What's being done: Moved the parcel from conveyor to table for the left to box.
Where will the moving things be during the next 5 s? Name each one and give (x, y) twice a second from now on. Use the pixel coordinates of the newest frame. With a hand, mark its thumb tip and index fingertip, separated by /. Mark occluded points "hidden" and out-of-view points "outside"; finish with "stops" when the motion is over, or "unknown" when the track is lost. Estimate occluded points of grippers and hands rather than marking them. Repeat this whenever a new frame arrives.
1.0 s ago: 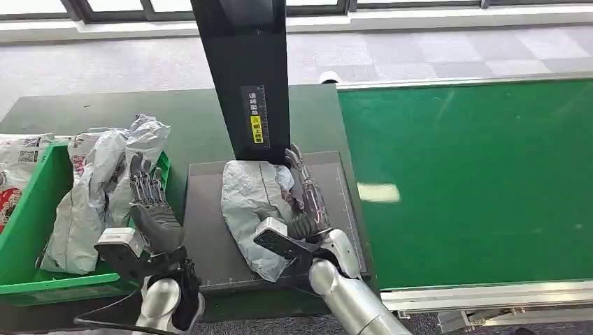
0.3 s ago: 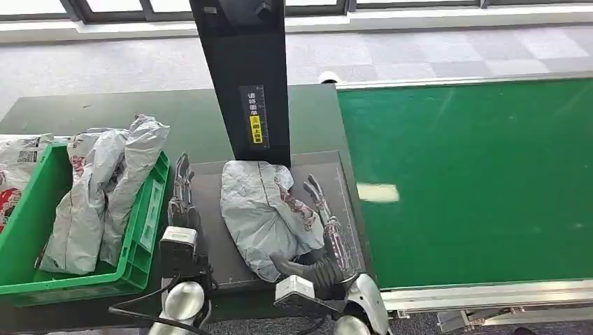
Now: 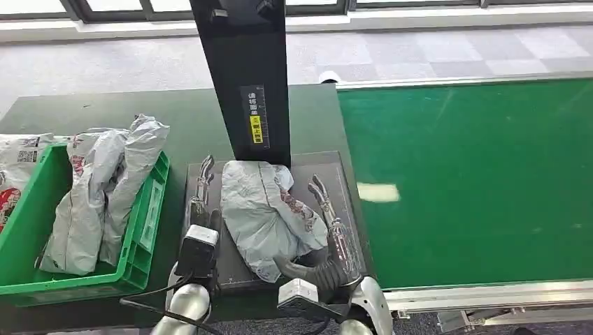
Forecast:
grey plastic mailer parcel: (267, 217) (271, 215) (275, 208) (274, 206) (246, 205) (152, 200) (58, 195) (30, 192) (76, 194) (81, 196) (81, 196)
left robot hand: (216, 212)/(209, 157) (285, 244)/(277, 181) (296, 250)/(309, 209) (288, 245)/(302, 217) (261, 241)/(261, 212) (165, 236)/(160, 209) (69, 230)/(60, 206) (32, 217)/(10, 195) (71, 201)/(36, 179) (88, 187)/(51, 168) (95, 172)/(49, 159)
right robot hand: (277, 259)/(310, 184) (290, 267)/(336, 184) (296, 263)/(336, 167) (294, 258)/(338, 165) (296, 257)/(342, 168) (296, 264)/(340, 173) (296, 271)/(339, 178) (292, 278)/(334, 181) (287, 277)/(326, 179) (287, 272)/(326, 174) (288, 269)/(328, 173)

